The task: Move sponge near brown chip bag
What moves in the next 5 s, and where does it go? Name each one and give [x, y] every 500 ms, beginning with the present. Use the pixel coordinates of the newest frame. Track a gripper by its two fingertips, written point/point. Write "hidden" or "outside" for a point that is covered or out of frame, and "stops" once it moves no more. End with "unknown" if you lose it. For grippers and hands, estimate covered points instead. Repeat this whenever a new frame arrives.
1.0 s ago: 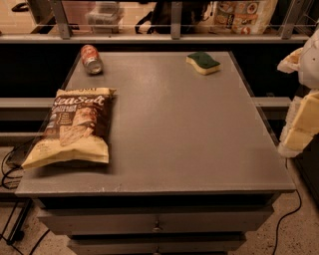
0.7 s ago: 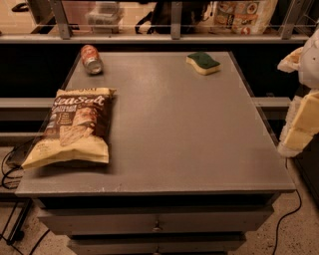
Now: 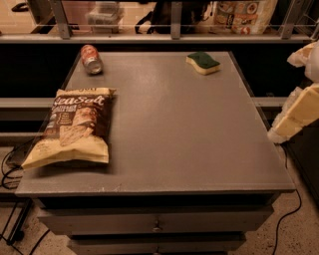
robot gripper: [272, 137]/[290, 61] [250, 119]/[273, 55] [228, 101]/[257, 49] [223, 101]/[251, 50] [208, 97]/[235, 52] [194, 91]/[222, 53] [190, 88]/[218, 54] [188, 85]/[216, 54] [187, 78]/[215, 53] [189, 74]/[217, 53] [192, 72]/[211, 56]

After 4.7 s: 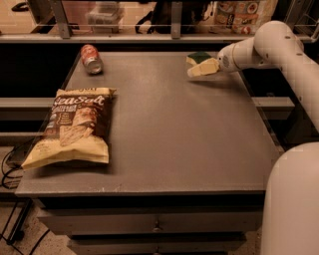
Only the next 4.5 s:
green and yellow sponge: [203, 63] [200, 62] [187, 60] [169, 56] [162, 58] [157, 65] [143, 83] [129, 103] [120, 113] [120, 119]
brown chip bag: [75, 128] [75, 128] [75, 128] [75, 128] [75, 128] [75, 128] [75, 128] [75, 128] [69, 129] [64, 129]
robot gripper: [190, 73]/[217, 52] [193, 71]/[207, 57] [186, 69]/[195, 55] [173, 66]/[181, 50] [168, 68]/[175, 50] [164, 75]/[169, 56] [152, 92]/[156, 72] [139, 112]/[141, 91] [130, 123]/[132, 101] [129, 132]/[130, 97]

